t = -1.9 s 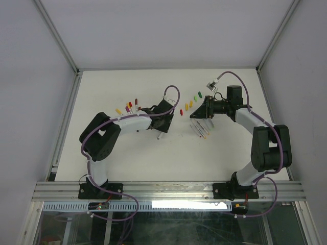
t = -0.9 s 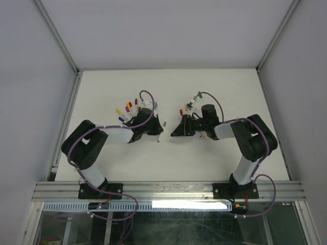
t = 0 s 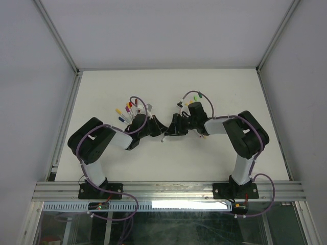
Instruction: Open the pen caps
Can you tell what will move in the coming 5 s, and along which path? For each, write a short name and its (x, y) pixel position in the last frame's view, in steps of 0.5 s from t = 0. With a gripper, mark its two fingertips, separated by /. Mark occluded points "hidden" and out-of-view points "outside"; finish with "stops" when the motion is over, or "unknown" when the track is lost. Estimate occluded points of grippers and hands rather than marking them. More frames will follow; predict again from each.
white pen body with grey end: (168, 134) (168, 134) (168, 134) (168, 134) (168, 134) (165, 133) (162, 132) (163, 127) (171, 126) (175, 125) (177, 121)
grey pen cap: hidden hidden (173, 126) hidden hidden hidden hidden (166, 117) (170, 115) (173, 114) (173, 111)
robot's left gripper: (168, 129)/(169, 129) (163, 123)/(168, 123) (157, 125)/(167, 127) (163, 124)/(175, 129) (168, 127)/(175, 131) (171, 131)/(172, 131) (162, 126)/(163, 126) (164, 122)/(165, 122) (171, 120)/(172, 120) (168, 123)/(171, 123) (154, 118)/(163, 122)
robot's right gripper: (165, 134)/(169, 134) (167, 133)/(171, 132) (183, 117)/(187, 115) (195, 112)/(198, 110) (196, 111)/(199, 109) (196, 111)/(199, 109) (186, 119)/(188, 118) (170, 130)/(175, 128) (165, 130)/(170, 129) (168, 131)/(168, 131) (168, 123)/(169, 123)

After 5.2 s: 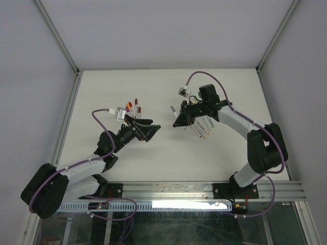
white pen body with grey end: (179, 119) (183, 126) (183, 126) (183, 126) (183, 126) (183, 126) (183, 126) (182, 127) (181, 127) (177, 134) (182, 132)
grey pen cap: (173, 109) (175, 116) (175, 116) (175, 116) (175, 116) (175, 116) (175, 116) hidden hidden hidden hidden
robot's left gripper: (152, 120)/(160, 125) (159, 123)/(164, 130) (162, 127)/(168, 130) (167, 125)/(173, 127) (173, 118)/(177, 119) (176, 114)/(178, 114) (179, 116)/(179, 116) (179, 116)/(180, 116) (176, 115)/(176, 115) (140, 86)/(140, 86) (135, 99)/(135, 99)
robot's right gripper: (173, 125)/(173, 125) (178, 133)/(178, 132) (178, 133)/(178, 132) (178, 133)/(178, 133) (178, 133)/(178, 133) (178, 133)/(178, 133) (178, 133)/(178, 132) (179, 129)/(180, 127) (177, 129)/(177, 128) (174, 136)/(174, 136) (178, 135)/(179, 134)

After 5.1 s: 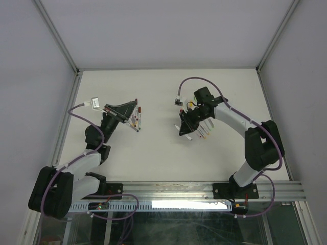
white pen body with grey end: (183, 132) (191, 134) (192, 134) stops
robot's left gripper: (135, 101)/(136, 101) (140, 113)/(140, 113) (143, 118)/(144, 118) (145, 119)/(146, 119) (148, 122)/(149, 121) (150, 123)/(150, 123) (154, 124)/(155, 124) (167, 127)/(167, 127) (173, 121)/(174, 120) (177, 115)/(178, 115) (175, 115)/(179, 115)
robot's right gripper: (180, 134)/(180, 133) (188, 136)/(189, 135) (189, 135)/(190, 134) (190, 135)/(191, 134) (191, 136)/(192, 135) (191, 136)/(193, 134) (189, 132)/(194, 129) (189, 126)/(193, 122) (191, 125)/(196, 121) (193, 123)/(197, 120) (194, 123)/(198, 119)

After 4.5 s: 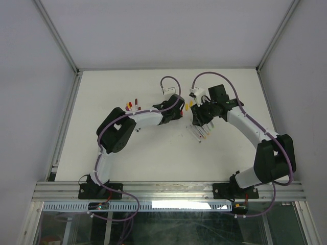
robot's left gripper: (177, 115)/(179, 115) (175, 115)/(179, 115) (172, 111)/(179, 111) (147, 117)/(164, 117) (131, 124)/(146, 120) (129, 127)/(146, 123) (141, 114)/(154, 114) (141, 116)/(151, 117) (139, 117)/(146, 118) (140, 121)/(144, 121) (146, 121)/(149, 122)

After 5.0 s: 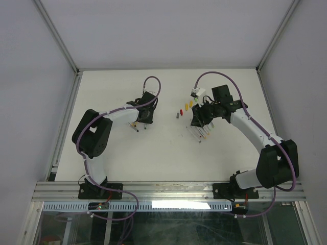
grey pen cap: (178, 115) (178, 115) (178, 115) (178, 115) (179, 111) hidden (179, 108) (179, 108) (179, 108) (179, 108) hidden
white pen with red-brown cap: (146, 118) (148, 118) (150, 120) (157, 126) (184, 127) (191, 128) (191, 128) (191, 128) (191, 128) (187, 130) (180, 135)
robot's left gripper: (146, 121)/(149, 122) (146, 115)/(153, 116) (150, 116)/(151, 116) (153, 120)/(154, 120) (161, 123)/(162, 123) (157, 120)/(160, 120) (146, 121)/(154, 120) (144, 120)/(151, 120) stops
robot's right gripper: (192, 124)/(195, 120) (192, 124)/(195, 120) (188, 128)/(192, 124) (167, 140)/(172, 135) (164, 136)/(168, 135) (165, 128)/(169, 126) (182, 116)/(185, 114) (188, 123)/(191, 121) (189, 124)/(190, 123) (185, 127)/(186, 126) (175, 134)/(177, 132)

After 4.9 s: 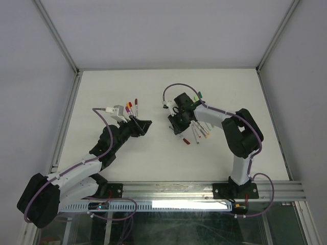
white pen with red-brown cap: (180, 135) (180, 135) (179, 135) (176, 135) (173, 136) (172, 137) (171, 138) (168, 136) (166, 140) (166, 143) (167, 144)
robot's left gripper: (143, 121)/(151, 121) (137, 120)/(144, 120) (143, 134)/(151, 133) (158, 141)/(165, 137) (169, 139)/(176, 133) (173, 136)/(175, 134) (173, 137)/(174, 136) (169, 135)/(170, 134) (168, 139)/(169, 139) (169, 143)/(169, 143) (171, 144)/(172, 144)
robot's right gripper: (176, 133)/(177, 132) (174, 133)/(175, 131) (173, 132)/(173, 132) (171, 130)/(171, 130) (170, 130)/(170, 130) (169, 132)/(169, 132) (169, 130)/(171, 131) (179, 115)/(182, 113) (185, 130)/(184, 113) (187, 147)/(180, 129) (183, 146)/(175, 133)

